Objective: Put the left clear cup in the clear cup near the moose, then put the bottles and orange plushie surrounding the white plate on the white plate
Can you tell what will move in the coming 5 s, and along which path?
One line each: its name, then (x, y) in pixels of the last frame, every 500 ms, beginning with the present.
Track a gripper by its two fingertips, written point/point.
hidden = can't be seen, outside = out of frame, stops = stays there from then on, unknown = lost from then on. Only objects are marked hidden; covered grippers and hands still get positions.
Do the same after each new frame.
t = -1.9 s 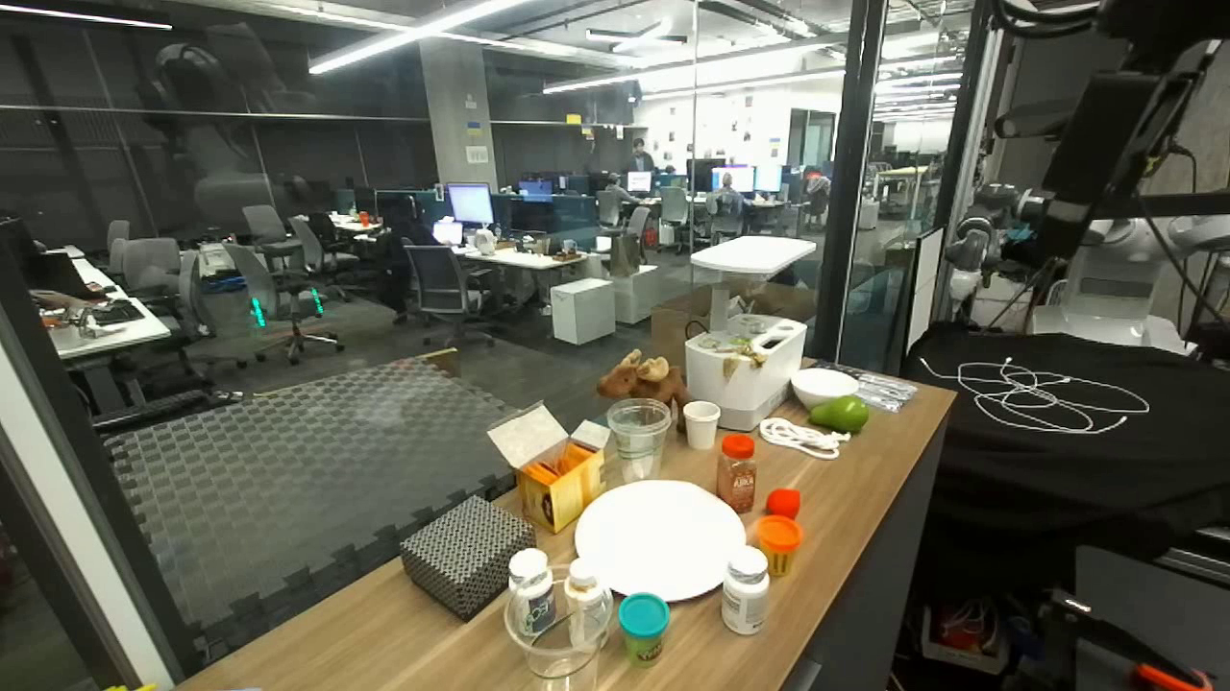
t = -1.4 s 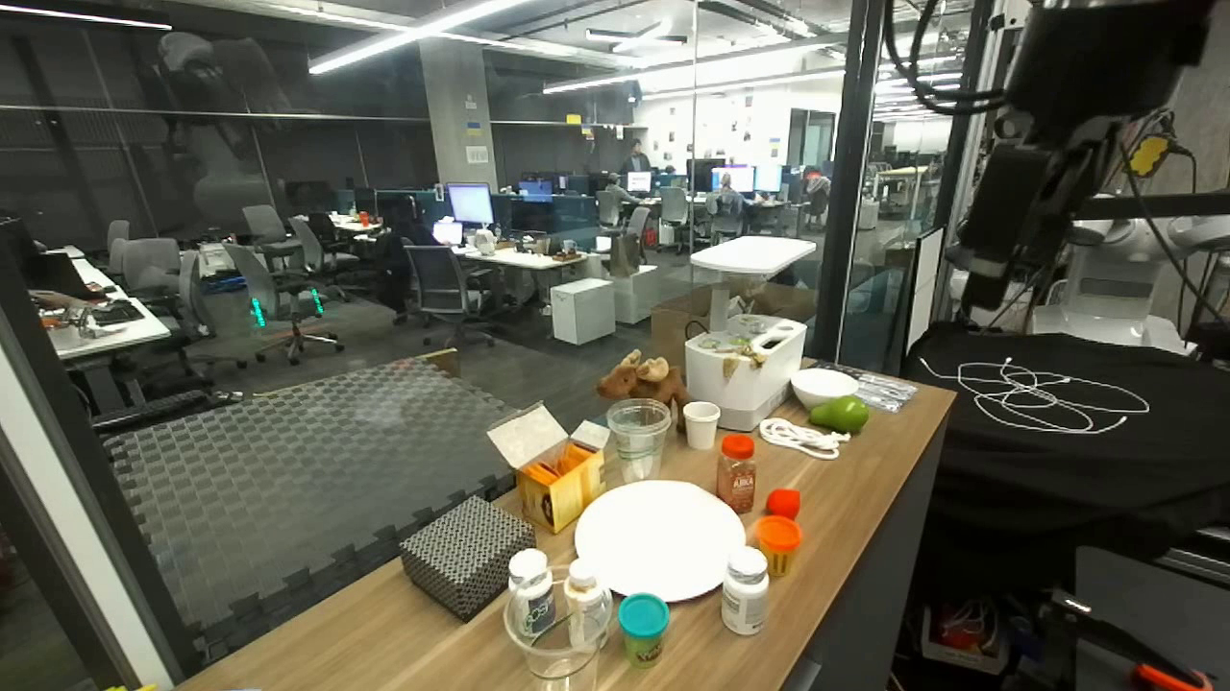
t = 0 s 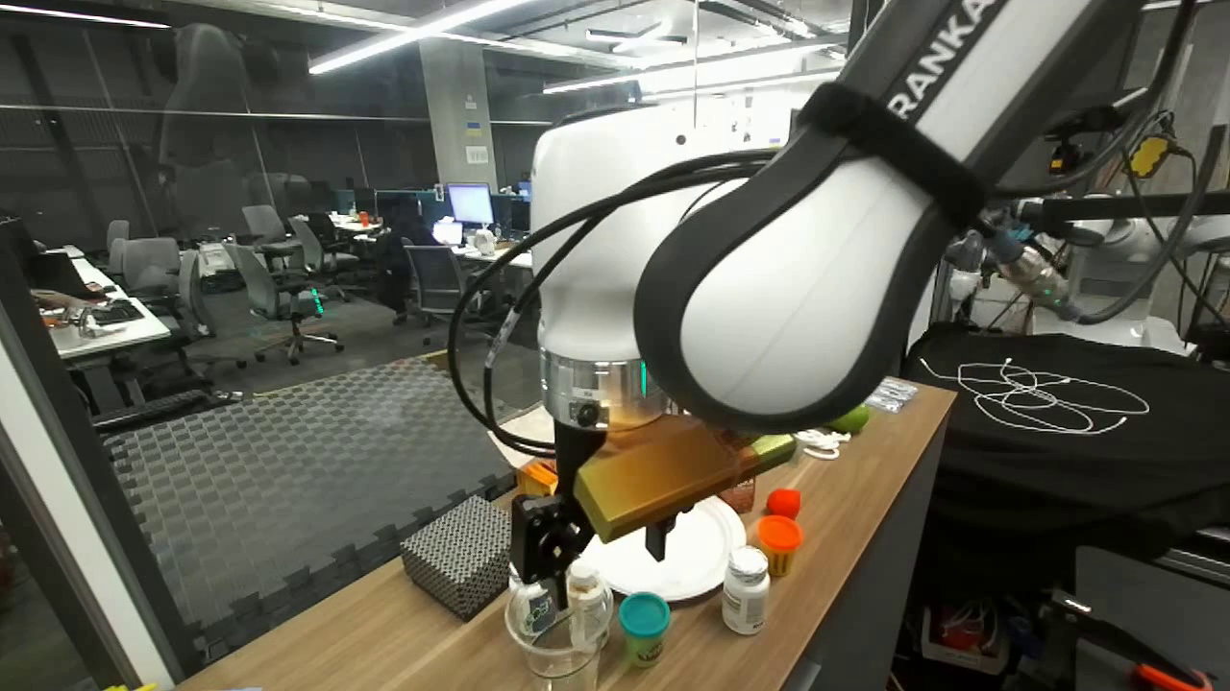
clear plastic cup: (561, 635) (561, 635) (561, 635) (557, 638) (546, 646) (528, 648) (563, 567) (611, 465) (659, 363) (654, 358) (642, 369)
gripper: (649, 555)/(561, 599) (618, 563)/(533, 609) (634, 562)/(555, 603) (615, 602)/(566, 626) (591, 619)/(586, 621) (580, 633)/(575, 635) (552, 585)/(546, 585) (617, 413)/(612, 412) (699, 347)/(695, 346) (684, 360)/(680, 359) (671, 365)/(668, 364)

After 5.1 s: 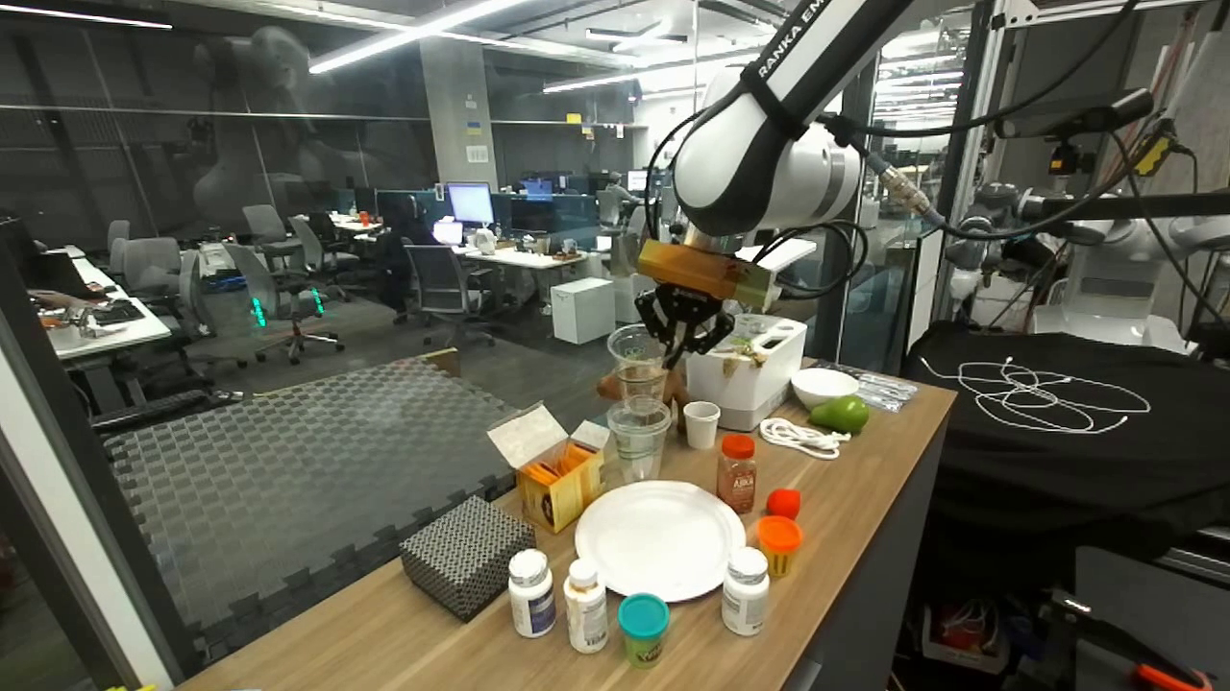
clear plastic cup: (640, 370) (640, 388) (640, 417) (640, 436) stops
gripper: (672, 369)/(668, 368) (671, 391)/(668, 390) (675, 392)/(654, 385) (680, 386)/(624, 372) (665, 396)/(592, 411) (688, 410)/(625, 452) (612, 466)/(556, 526) (548, 552)/(506, 627) (534, 542)/(496, 610) (544, 541)/(509, 607) (553, 538)/(519, 601)

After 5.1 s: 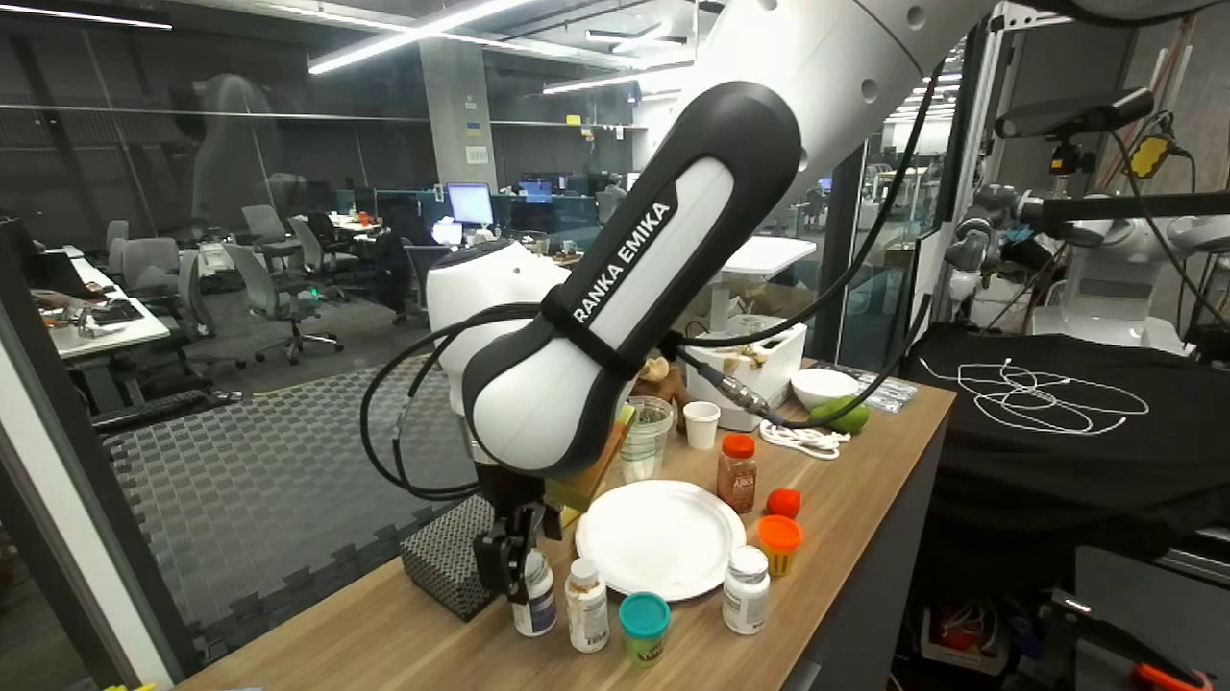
white bottle with purple label: (532, 593) (536, 582) (536, 563) (565, 541) (598, 518) (629, 497) stops
gripper: (553, 538)/(520, 597) (547, 552)/(529, 583) (548, 538)/(529, 569) (568, 480)/(547, 506) (615, 479)/(594, 503) (643, 474)/(620, 495) (647, 476)/(621, 491) (650, 475)/(622, 487) (653, 453)/(602, 473) (626, 464)/(561, 497) (624, 532)/(558, 587)

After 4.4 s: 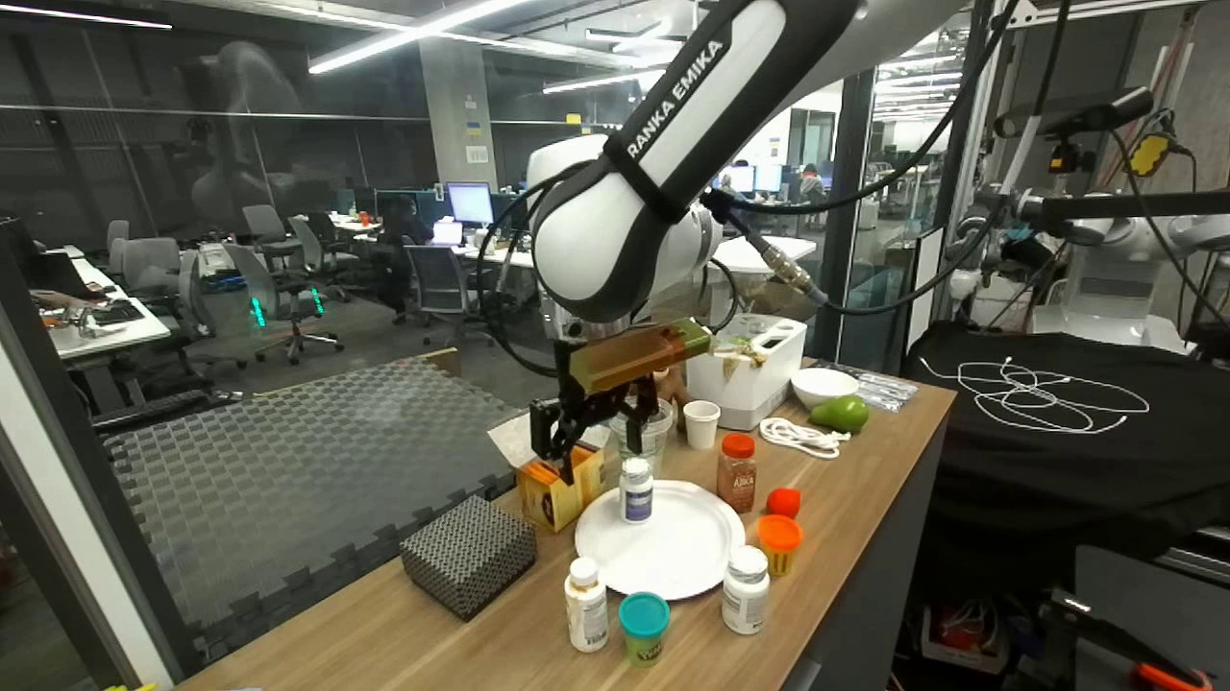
slim white bottle with pale label: (586, 607) (586, 607) (586, 607) (586, 607) (586, 606) (582, 602) (585, 570) (594, 503) (615, 504) stops
gripper: (633, 452)/(572, 481) (621, 525)/(552, 577) (617, 545)/(553, 600) (622, 547)/(560, 598) (611, 548)/(562, 586) (585, 565)/(566, 581) (581, 544)/(561, 558) (600, 469)/(581, 479) (622, 475)/(603, 484) stops

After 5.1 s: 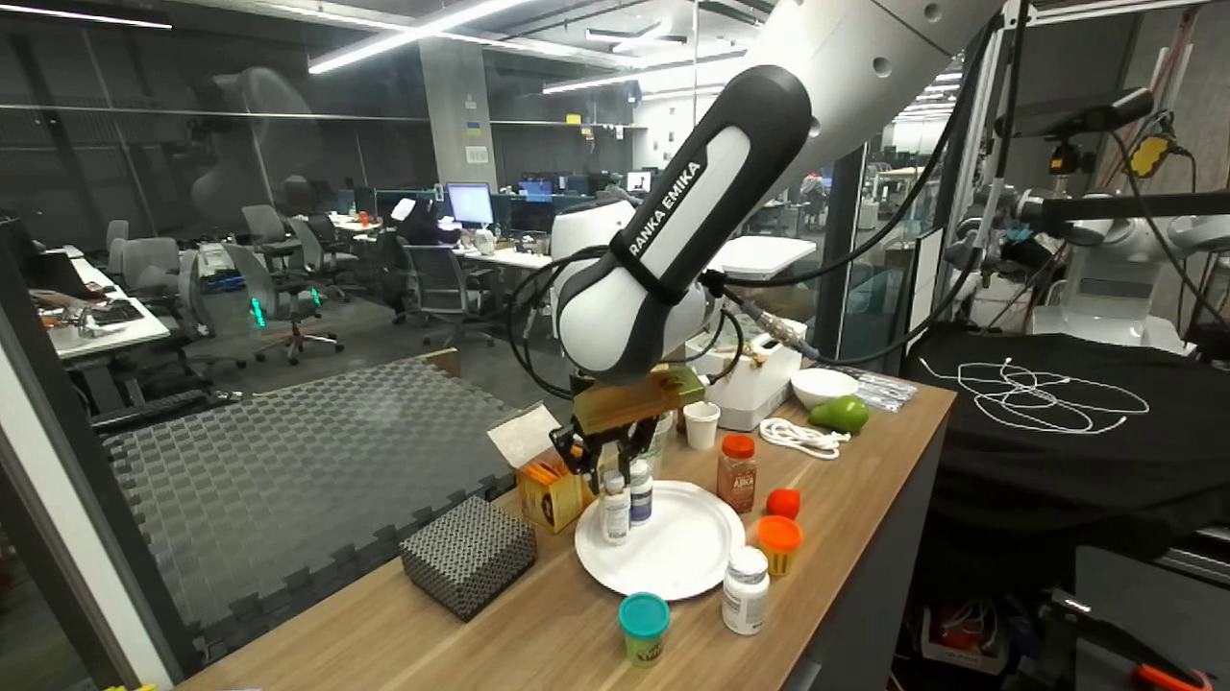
small tub with teal lid: (644, 628) (644, 628) (644, 628) (644, 628) (644, 628) (644, 628) (637, 611) (626, 586) (619, 558) (620, 533) (621, 539)
gripper: (624, 480)/(596, 490) (635, 460)/(575, 480) (648, 466)/(584, 491) (676, 559)/(606, 600) (681, 586)/(610, 627) (688, 602)/(617, 642) (667, 615)/(625, 637) (656, 602)/(615, 622) (639, 544)/(599, 558) (639, 527)/(601, 539) (643, 535)/(606, 547)

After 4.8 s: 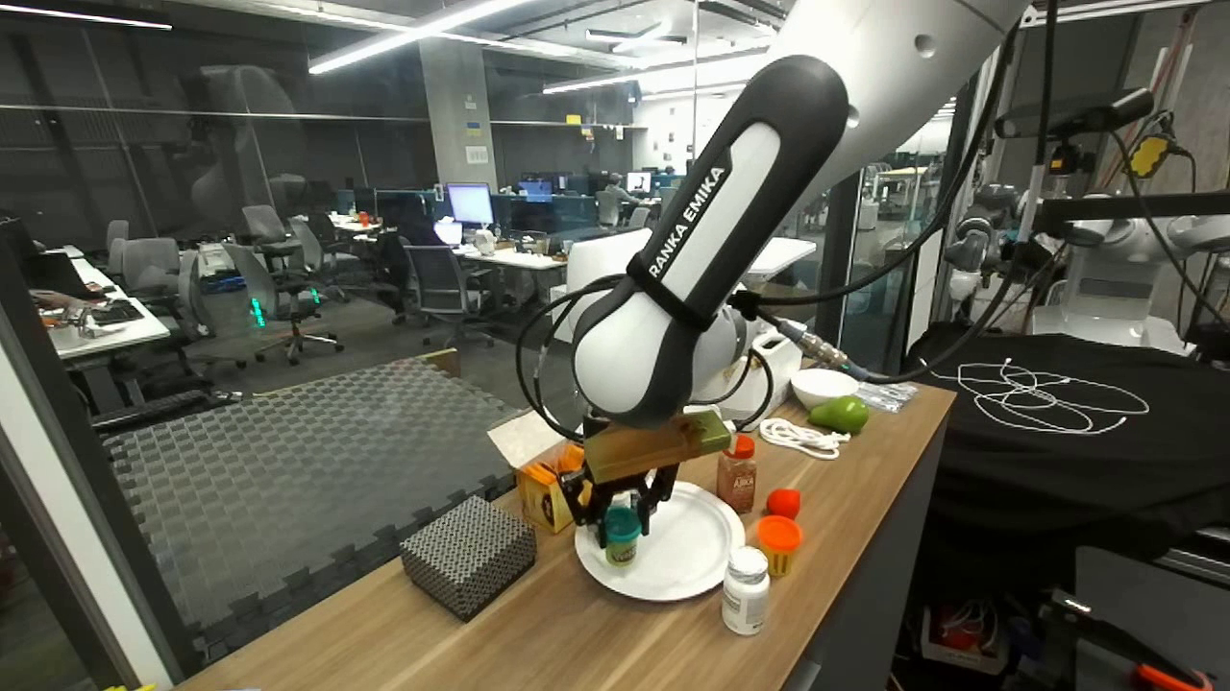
wide white pill bottle: (746, 591) (746, 591) (746, 591) (746, 591) (746, 591) (746, 591) (746, 591) (745, 591) (735, 594) (729, 590) (732, 555)
gripper: (641, 531)/(603, 543) (644, 541)/(607, 553) (656, 528)/(593, 549) (702, 523)/(632, 546) (789, 523)/(715, 554) (792, 524)/(725, 559) (785, 549)/(725, 587) (771, 569)/(718, 602) (754, 577)/(725, 595) (752, 574)/(724, 591) (754, 537)/(725, 554)

